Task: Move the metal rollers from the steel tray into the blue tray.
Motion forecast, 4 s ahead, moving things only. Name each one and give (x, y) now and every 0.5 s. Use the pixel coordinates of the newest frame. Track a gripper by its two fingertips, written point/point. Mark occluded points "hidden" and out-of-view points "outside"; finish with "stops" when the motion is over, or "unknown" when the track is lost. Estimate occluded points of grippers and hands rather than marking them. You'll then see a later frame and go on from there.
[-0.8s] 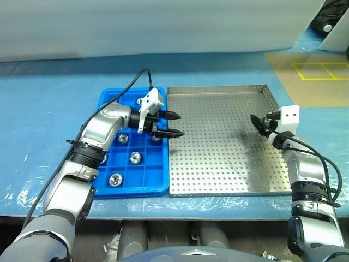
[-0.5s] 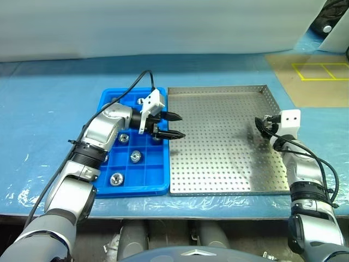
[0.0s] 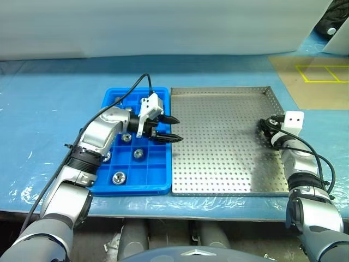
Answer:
metal roller: (272, 122) (270, 121) (210, 120) (175, 143) (167, 163) (169, 175) (165, 174) (160, 174) (158, 173)
left gripper: (183, 139)/(180, 122) (182, 139)/(178, 122) (155, 137)/(151, 121) (140, 158)/(137, 139) (145, 174)/(140, 152) (148, 167)/(141, 146) (155, 152)/(149, 133) (162, 137)/(156, 121) (166, 129)/(160, 114)
right gripper: (261, 120)/(274, 117) (260, 120)/(270, 117) (201, 125)/(207, 117) (169, 152)/(171, 139) (164, 175)/(160, 162) (162, 175)/(159, 160) (183, 154)/(185, 142) (204, 132)/(212, 123) (214, 119)/(226, 112)

